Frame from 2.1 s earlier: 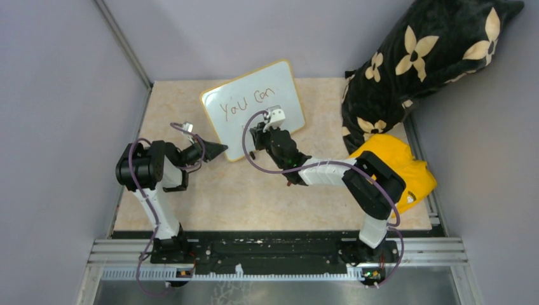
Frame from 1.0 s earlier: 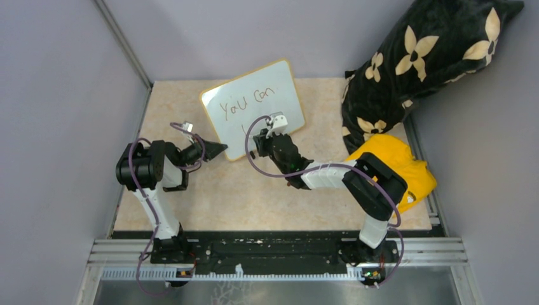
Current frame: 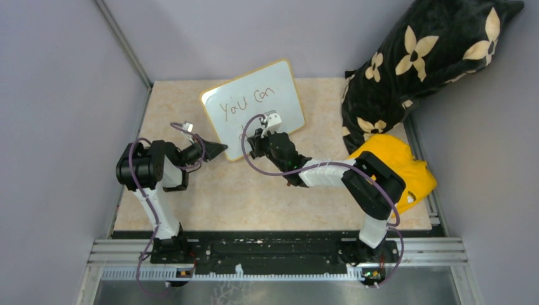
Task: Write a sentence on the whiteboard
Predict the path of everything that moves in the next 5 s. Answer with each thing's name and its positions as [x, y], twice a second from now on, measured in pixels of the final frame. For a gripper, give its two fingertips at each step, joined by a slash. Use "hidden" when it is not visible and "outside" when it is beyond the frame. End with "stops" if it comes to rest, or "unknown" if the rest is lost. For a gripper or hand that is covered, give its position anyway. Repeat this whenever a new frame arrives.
marker pen: [249, 139] [251, 142] [253, 141] [255, 139] [255, 138] [258, 133] [259, 131] [255, 131] [256, 133] stops
robot's right gripper: [248, 138]/[250, 137] [251, 140]/[253, 139] [253, 140]/[255, 140] [256, 136]/[258, 136] [256, 135]/[258, 135] [259, 131]/[261, 131] [259, 129]/[261, 129] [256, 129]/[258, 129] [256, 131]/[258, 131] [259, 135]/[261, 134] [260, 135]/[262, 134]

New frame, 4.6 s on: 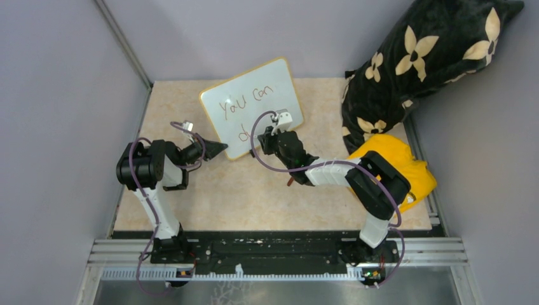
marker pen: [259, 136] [260, 135] [260, 133] [259, 131] [258, 132] [263, 128] [266, 120] [266, 124] [268, 127] stops
robot's right gripper: [260, 135]/[262, 135] [261, 134]/[263, 134] [261, 130]/[263, 130] [259, 129]/[261, 128] [256, 132]/[258, 131] [267, 121]/[269, 120] [266, 118]/[269, 118] [267, 122]/[269, 121] [268, 125]/[270, 124] stops

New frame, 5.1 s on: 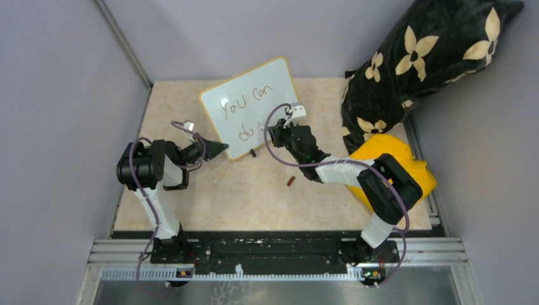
marker pen: [269, 129] [267, 129] [270, 127] [270, 127] [270, 127] [269, 127] [271, 124] [273, 118] [271, 117] [273, 123] [276, 129]
robot's right gripper: [269, 127]/[271, 126] [268, 127]/[270, 127] [271, 126]/[273, 125] [272, 125]/[274, 125] [270, 125]/[272, 125] [268, 126]/[270, 126] [273, 121]/[276, 121] [272, 112]/[274, 112] [271, 114]/[273, 114] [274, 121]/[276, 121] [277, 129]/[279, 128]

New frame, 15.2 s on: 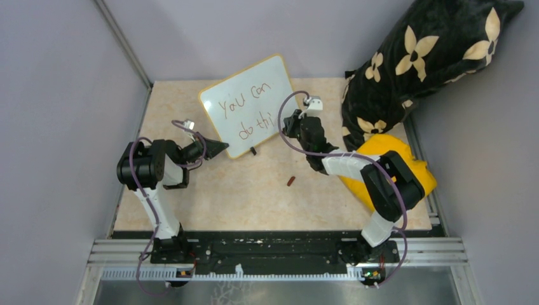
marker pen: [285, 120] [286, 110] [283, 111] [283, 112] [284, 118] [289, 117] [292, 120] [289, 121] [286, 123] [297, 118] [295, 117]
robot's right gripper: [286, 118]/[288, 119] [288, 109]/[290, 109] [284, 110]/[286, 110] [282, 111]/[284, 112] [284, 117]/[286, 117] [290, 116]/[292, 116] [292, 119]/[294, 120] [289, 121]/[291, 121] [285, 122]/[287, 122] [297, 117]/[299, 117] [296, 115]/[298, 115]

